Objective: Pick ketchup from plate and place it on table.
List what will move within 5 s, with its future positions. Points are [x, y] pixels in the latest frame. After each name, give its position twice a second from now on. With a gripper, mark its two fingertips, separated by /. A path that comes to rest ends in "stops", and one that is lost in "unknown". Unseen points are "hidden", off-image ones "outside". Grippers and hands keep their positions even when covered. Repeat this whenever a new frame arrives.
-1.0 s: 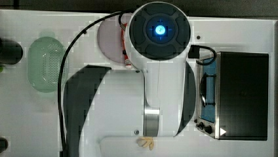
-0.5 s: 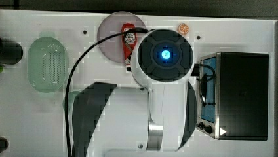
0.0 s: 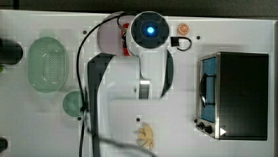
gripper: [150, 59]/[131, 44] [143, 55]/[125, 48] [140, 48]/[122, 45] [141, 48]/[123, 46] [140, 46]/[123, 44] [139, 44]/[127, 43] [142, 48]/[129, 47] [148, 44]/[132, 41] [153, 68]/[136, 66] [156, 96]/[143, 91] [157, 93]/[140, 87]

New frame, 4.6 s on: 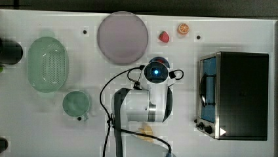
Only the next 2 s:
gripper: [156, 95]/[143, 91] [158, 93]/[140, 87] [161, 88]/[144, 77] [170, 84]/[150, 64] [171, 88]/[149, 64]

